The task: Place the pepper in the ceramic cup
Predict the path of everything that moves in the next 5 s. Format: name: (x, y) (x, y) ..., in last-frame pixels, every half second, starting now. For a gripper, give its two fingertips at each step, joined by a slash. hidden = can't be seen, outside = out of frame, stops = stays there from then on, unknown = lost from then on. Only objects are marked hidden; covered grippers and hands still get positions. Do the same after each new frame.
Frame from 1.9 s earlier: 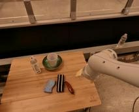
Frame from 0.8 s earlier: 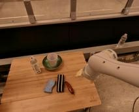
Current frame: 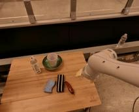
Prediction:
robot's right gripper: (77, 77)/(91, 81) (67, 76)/(81, 77) (54, 77)/(68, 76) (58, 79)/(71, 78) (59, 80)/(72, 78) (66, 86)/(79, 86) (66, 87)/(79, 87) (65, 87)/(78, 87) (66, 87)/(78, 87) (65, 88)/(77, 89) (66, 89)/(73, 89)

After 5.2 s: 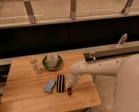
red chili pepper: (69, 88) (69, 88) (71, 86) (72, 78) (73, 66) (72, 57) (70, 53) (64, 49) (62, 49) (58, 50) (55, 51)
robot's right gripper: (67, 89)/(71, 89) (69, 89)/(69, 89) (70, 88)/(71, 88) (73, 83)/(74, 84) (74, 69)/(75, 69) (71, 56)/(72, 56) (71, 56)/(72, 56) (65, 51)/(65, 51) (63, 51)/(64, 51) (59, 52)/(59, 52) (56, 53)/(57, 53)

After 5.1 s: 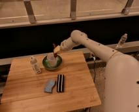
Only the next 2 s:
red chili pepper: (55, 51) (51, 50) (50, 51) (51, 52) (52, 54)
robot's right gripper: (56, 53)/(57, 53) (52, 52)/(53, 52) (50, 52)/(54, 53) (47, 52)/(57, 53) (47, 52)/(58, 53)

